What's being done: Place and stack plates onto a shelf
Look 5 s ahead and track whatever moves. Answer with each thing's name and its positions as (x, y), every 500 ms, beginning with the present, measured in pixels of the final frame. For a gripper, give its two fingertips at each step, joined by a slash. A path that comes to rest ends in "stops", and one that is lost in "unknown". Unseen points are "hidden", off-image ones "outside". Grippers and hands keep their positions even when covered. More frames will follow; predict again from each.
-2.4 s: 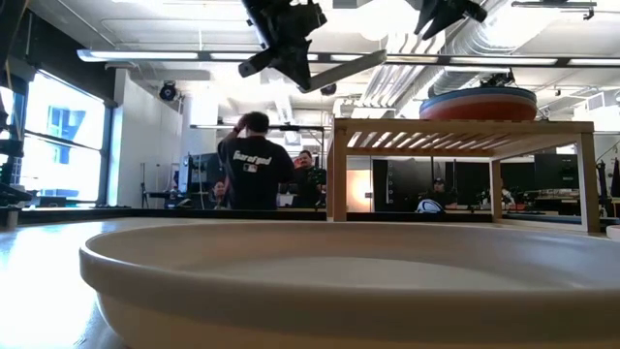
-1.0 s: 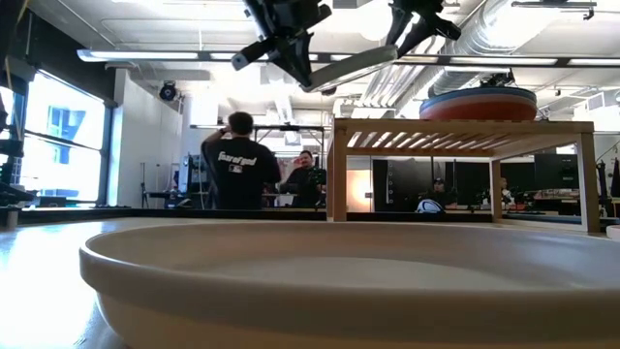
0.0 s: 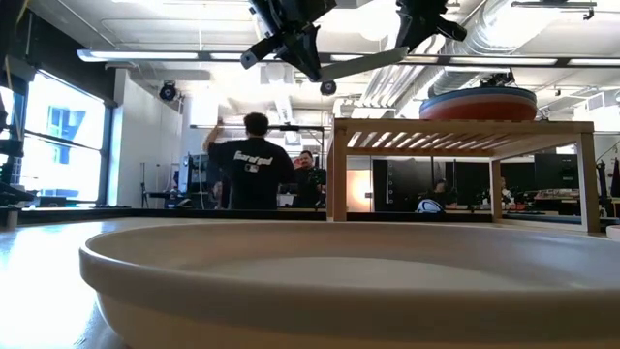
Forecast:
pale green plate: (360, 66) (367, 69) (373, 73) (372, 83) (370, 95) (369, 111) (373, 114) stops
robot's right gripper: (396, 58)/(396, 58) (396, 58)/(396, 58) (406, 67)/(406, 67) (405, 70)/(405, 70) (390, 89)/(390, 89) (385, 107)/(385, 107) (385, 111)/(385, 111) (384, 119)/(384, 120) (387, 127)/(387, 127) (388, 126)/(392, 127) (426, 105)/(430, 107)

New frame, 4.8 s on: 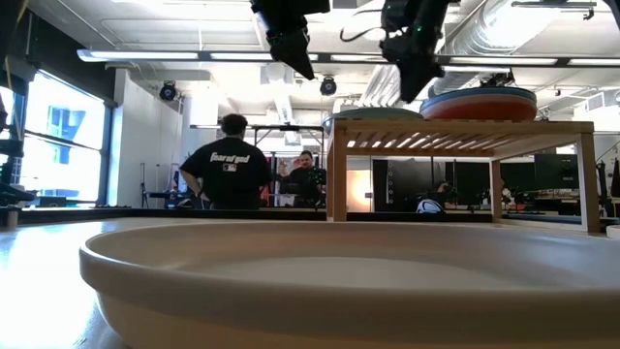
robot's left gripper: (311, 74)/(312, 78) (311, 74)/(312, 78) (312, 74)/(312, 78) (312, 74)/(312, 78) (312, 74)/(312, 78) (312, 74)/(312, 78) (312, 74)/(312, 78) (312, 74)/(312, 78) (311, 74)/(312, 78) (273, 96)/(273, 99) (264, 103)/(264, 105)
robot's right gripper: (403, 101)/(407, 104) (442, 110)/(447, 111) (463, 122)/(468, 122) (465, 120)/(470, 120) (422, 87)/(427, 90) (396, 97)/(401, 101) (406, 116)/(413, 118) (414, 120)/(420, 121) (415, 117)/(420, 118) (396, 73)/(402, 77) (449, 30)/(456, 37)

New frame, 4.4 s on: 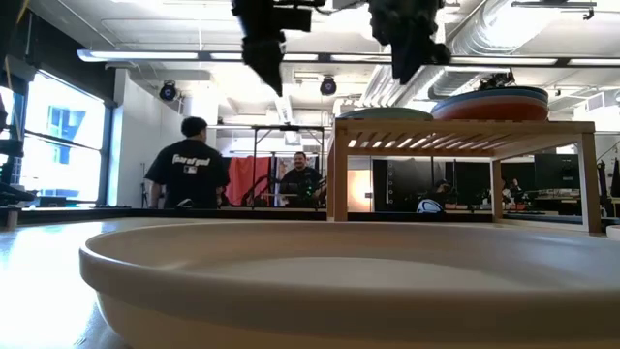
peach plate: (614, 233) (614, 233) (614, 233) (614, 233) (614, 233) (614, 233) (616, 233) hidden (612, 216) (603, 150) (584, 85)
robot's left gripper: (282, 92)/(282, 96) (263, 103)/(263, 105) (273, 102)/(273, 103) (274, 102)/(277, 102) stops
robot's right gripper: (396, 81)/(401, 85) (435, 39)/(441, 45) (585, 14)/(589, 21) outside outside outside outside outside outside outside outside

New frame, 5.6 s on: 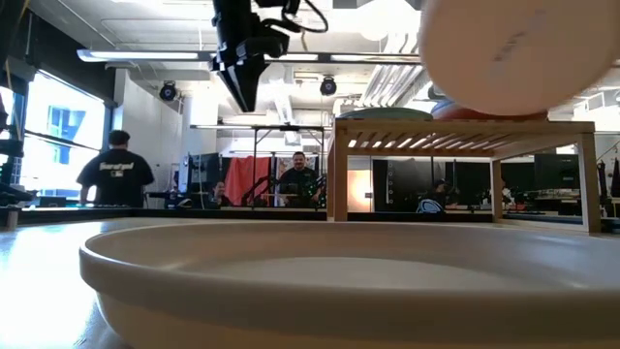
peach plate: (520, 41) (415, 37) (394, 50) (374, 64) (378, 79) (382, 93) (387, 108) (386, 110) stops
robot's left gripper: (247, 112)/(251, 112) (233, 120)/(237, 121) (226, 124)/(230, 125) (233, 124)/(238, 125) (233, 124)/(238, 125) (233, 124)/(238, 125) (233, 124)/(238, 125) (233, 124)/(239, 125) (233, 124)/(239, 125) (236, 125)/(242, 125) (239, 124)/(245, 124)
robot's right gripper: outside outside (399, 23)/(399, 23) (391, 51)/(391, 51) (392, 77)/(392, 77) (401, 82)/(401, 82) (408, 102)/(408, 102) (407, 102)/(406, 102) (406, 103)/(401, 102) (397, 90)/(392, 89) (395, 104)/(393, 104)

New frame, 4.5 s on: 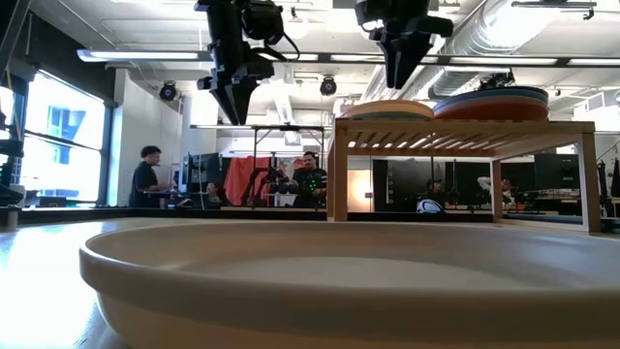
robot's left gripper: (236, 125)/(242, 125) (239, 124)/(245, 124) (239, 124)/(245, 124) (239, 124)/(245, 124) (211, 121)/(216, 119) (183, 99)/(181, 95) (98, 113)/(91, 108) (5, 122)/outside outside outside outside
robot's right gripper: (397, 90)/(392, 89) (395, 104)/(393, 104) (391, 114)/(388, 115) (387, 118)/(385, 119) (388, 93)/(387, 93) (401, 84)/(399, 86) (399, 82)/(399, 86) (397, 80)/(399, 84) (393, 70)/(395, 76) (380, 60)/(383, 67) (380, 59)/(383, 65)

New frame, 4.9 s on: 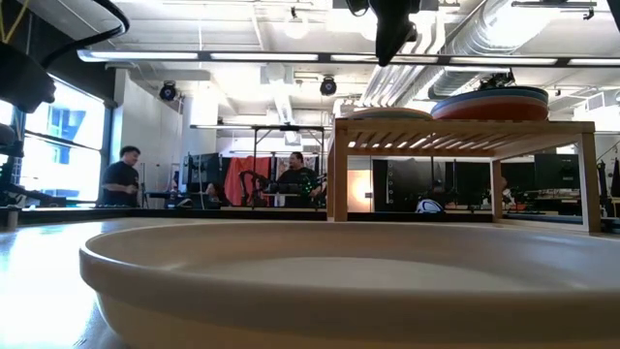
orange plate: hidden hidden hidden (3, 200) (118, 152) (233, 105) (252, 93) (266, 80) (279, 69) (282, 68) (289, 63)
robot's left gripper: outside outside outside outside (80, 173)/(80, 173) (202, 128)/(202, 128) (229, 94)/(229, 94) (225, 78)/(225, 78) (241, 67)/(241, 67) (241, 68)/(241, 68) (250, 60)/(250, 60)
robot's right gripper: (380, 59)/(383, 65) (380, 59)/(383, 65) (380, 59)/(383, 65) (376, 58)/(379, 65) (367, 56)/(370, 63) (337, 46)/(342, 53) (323, 46)/(328, 49) (312, 36)/(316, 39) (313, 37)/(317, 39) (313, 36)/(318, 37) (316, 42)/(320, 44)

